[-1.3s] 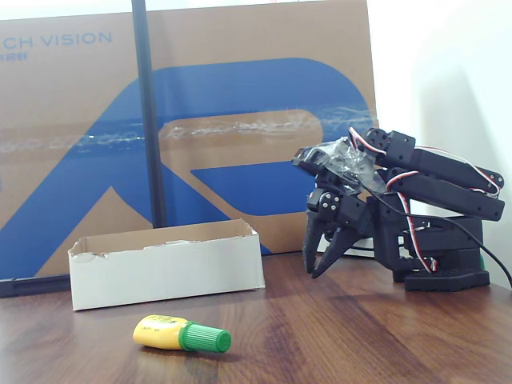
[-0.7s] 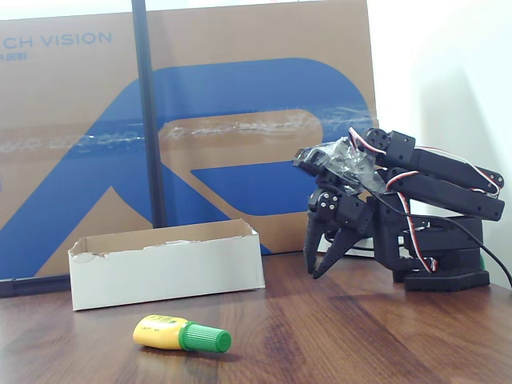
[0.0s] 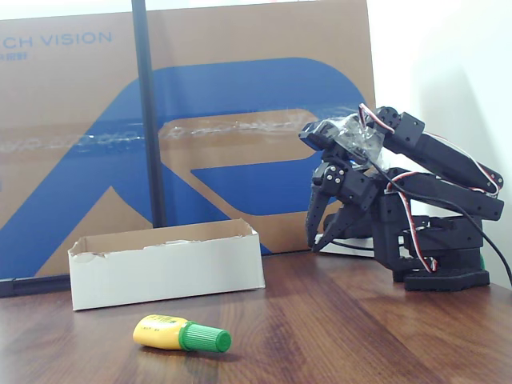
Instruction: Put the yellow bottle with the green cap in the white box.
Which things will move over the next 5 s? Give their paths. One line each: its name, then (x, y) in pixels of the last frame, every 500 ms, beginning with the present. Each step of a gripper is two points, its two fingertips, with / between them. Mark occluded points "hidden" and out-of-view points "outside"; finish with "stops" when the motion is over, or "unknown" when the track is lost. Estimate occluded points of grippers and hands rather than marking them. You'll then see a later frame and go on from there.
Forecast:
black robot gripper: (310, 246)/(314, 251) (293, 227)/(298, 232) (276, 207)/(281, 212) (259, 188)/(264, 193) (251, 210)/(265, 217) (243, 232)/(267, 242) (220, 247)/(250, 256) (196, 260)/(232, 267) (190, 275)/(230, 281) (184, 289)/(227, 294) (177, 308)/(222, 311)

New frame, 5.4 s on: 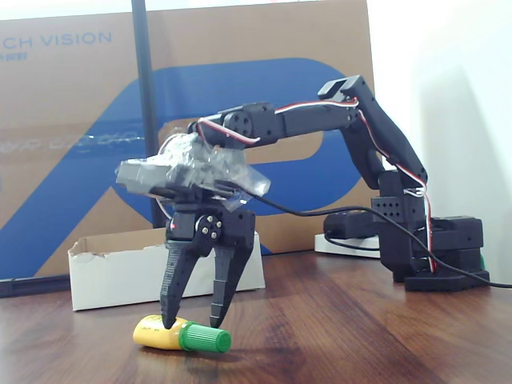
yellow bottle with green cap: (179, 334) (182, 330) (185, 325) (186, 314) (184, 291) (177, 235) (170, 179) (191, 174) (196, 179) (195, 188) (187, 205)
black robot gripper: (168, 327)/(214, 327) (192, 334)/(226, 333) (217, 341)/(238, 339) (221, 328)/(237, 326) (211, 294)/(226, 293) (191, 230)/(206, 234) (172, 167)/(186, 174) (189, 163)/(202, 172) (186, 169)/(198, 178) (180, 180)/(192, 188) (169, 198)/(181, 206)

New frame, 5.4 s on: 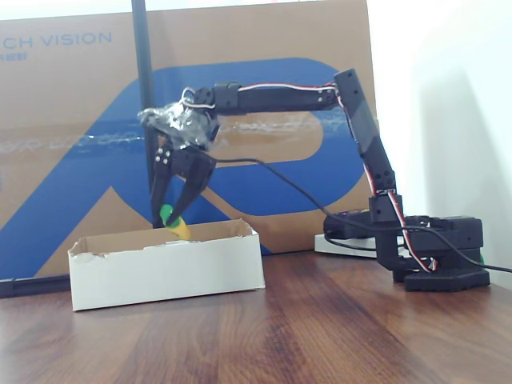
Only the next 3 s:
black robot gripper: (155, 216)/(167, 225) (164, 208)/(176, 215) (179, 205)/(190, 211) (219, 225)/(229, 229) (260, 244)/(267, 248) (291, 262)/(297, 266) (312, 275)/(318, 281)

